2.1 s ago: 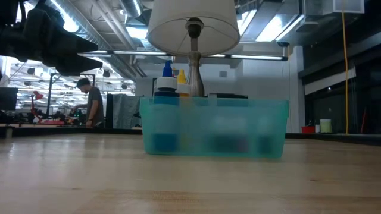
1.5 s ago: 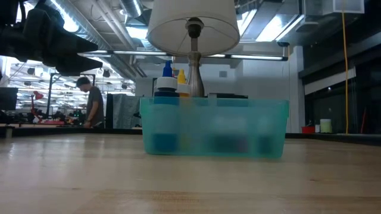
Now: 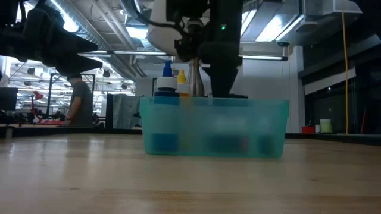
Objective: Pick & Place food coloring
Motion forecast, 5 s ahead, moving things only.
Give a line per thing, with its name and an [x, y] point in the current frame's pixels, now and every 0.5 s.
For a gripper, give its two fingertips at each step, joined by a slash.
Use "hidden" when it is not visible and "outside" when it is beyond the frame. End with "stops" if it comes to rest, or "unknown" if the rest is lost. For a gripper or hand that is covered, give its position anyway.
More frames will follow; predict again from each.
small food coloring bottle: [218, 134] [218, 134] [218, 134] [219, 134] [219, 131] [223, 127] [237, 120] [243, 121] [250, 129] [253, 134] [254, 134]
robot's right gripper: [220, 107]/[221, 106] [215, 124]/[216, 123] [215, 131]/[216, 130] [213, 126]/[214, 124] [218, 125]/[218, 123] [215, 116]/[216, 114] [239, 113]/[239, 112] [237, 111]/[237, 110] [246, 130]/[245, 128] [246, 133]/[245, 130] [241, 109]/[240, 107]

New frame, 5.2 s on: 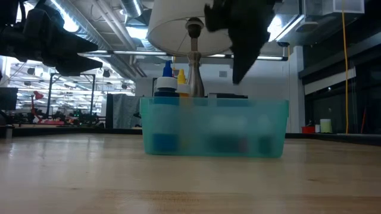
robot's right gripper: [237, 83]/[238, 86] [253, 60]/[263, 83] [275, 34]/[275, 69] [298, 48]/[280, 65] [278, 33]/[280, 47] [284, 48]/[289, 58] [287, 74]/[292, 82] [291, 64]/[296, 75] [293, 60]/[297, 71] stops

